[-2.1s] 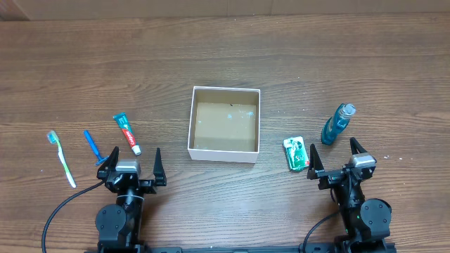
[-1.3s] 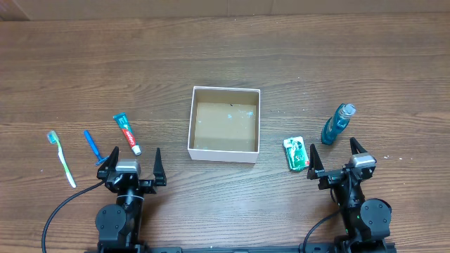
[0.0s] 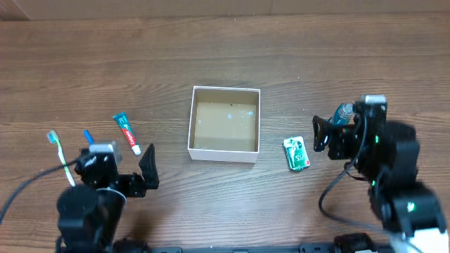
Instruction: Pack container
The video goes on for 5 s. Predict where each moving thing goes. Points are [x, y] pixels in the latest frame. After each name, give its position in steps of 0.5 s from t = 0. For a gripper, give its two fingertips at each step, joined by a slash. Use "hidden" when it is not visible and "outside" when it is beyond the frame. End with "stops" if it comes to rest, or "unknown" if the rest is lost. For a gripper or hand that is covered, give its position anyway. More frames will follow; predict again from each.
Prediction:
blue mouthwash bottle: [337, 124] [337, 124] [337, 124] [337, 124] [337, 124] [305, 105] [261, 98] [225, 110] [221, 108] stops
robot's right gripper: [315, 121]/[354, 119] [323, 103]/[361, 112] [333, 107]/[360, 121] [338, 107]/[359, 115] [343, 111]/[352, 114] [333, 100]/[343, 102] [245, 90]/[255, 88] [224, 96]/[233, 95] [216, 97]/[239, 95] [225, 82]/[256, 77] [307, 116]/[345, 121]

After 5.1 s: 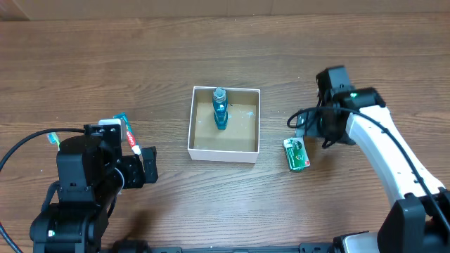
green soap packet: [296, 153] [299, 153] [303, 154] [296, 149] [276, 137] [255, 124] [242, 117] [240, 118] stops
robot's left gripper: [113, 153]/[154, 150] [113, 153]/[154, 150] [113, 153]/[154, 150] [113, 153]/[154, 150] [113, 155]/[154, 152] [113, 155]/[154, 152] [113, 156]/[154, 153] [113, 156]/[154, 153] [113, 156]/[154, 153] [110, 147]/[151, 140] [107, 138]/[137, 120]
robot's right gripper: [302, 131]/[337, 135] [287, 151]/[318, 151] [297, 151]/[312, 151] [297, 137]/[313, 138] [238, 103]/[255, 102] [234, 108]/[250, 107] [237, 110]/[253, 110] [235, 110]/[254, 109] [275, 72]/[315, 78] [322, 130]/[361, 143] [341, 137]/[374, 155]

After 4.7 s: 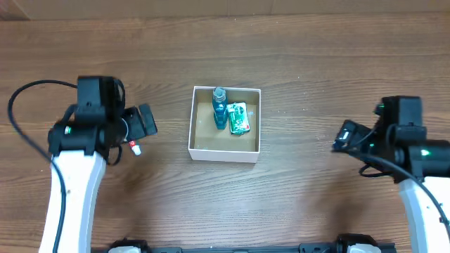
Colgate toothpaste tube: [127, 133] [127, 133] [127, 133] [127, 123] [137, 103] [174, 115] [211, 127] [221, 138] stops
robot's left gripper: [113, 132]/[150, 120] [115, 145]/[144, 128] [124, 147]/[144, 136] [133, 145]/[136, 144] [139, 107]/[141, 106] [218, 119]/[220, 121] [218, 132]/[219, 134] [204, 117]/[222, 136] [64, 144]/[99, 124] [88, 161]/[115, 141] [99, 150]/[104, 147]

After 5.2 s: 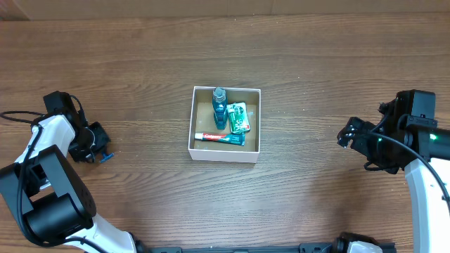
blue razor: [98, 146] [136, 94] hidden hidden [231, 149] stops
green and white toothbrush: hidden [62, 158] [62, 158] [62, 158] [62, 158] [62, 158] [62, 158] [66, 156] [71, 147] [168, 109] [225, 118]
robot's left gripper: [100, 150]/[103, 148] [107, 122]/[109, 122] [226, 119]/[227, 120] [220, 125]/[231, 141] [117, 96]/[160, 102] [54, 168]/[79, 142] [56, 171]/[82, 148] [67, 161]/[73, 156] [74, 158]/[75, 158] [156, 91]/[157, 91] [229, 122]/[229, 122]

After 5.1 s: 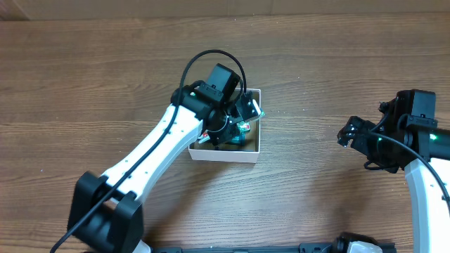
green and white toothbrush: [233, 126] [233, 136] [236, 144] stops
robot's left gripper: [229, 128]/[229, 128] [218, 132]/[226, 145] [155, 96]/[193, 114] [85, 106]/[124, 94] [84, 129]/[127, 121] [89, 168]/[132, 159] stops
robot's right gripper: [340, 136]/[372, 153] [339, 136]/[372, 153] [326, 117]/[361, 127] [303, 75]/[339, 79] [323, 104]/[361, 112] [330, 142]/[367, 150] [330, 145]/[367, 153] [328, 152]/[363, 154] [316, 144]/[351, 142] stops

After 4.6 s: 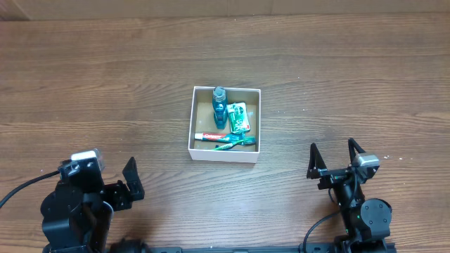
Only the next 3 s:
robot's left gripper: [89, 168]/[133, 160] [91, 172]/[134, 163] [118, 151]/[157, 152] [122, 147]/[161, 151] stops

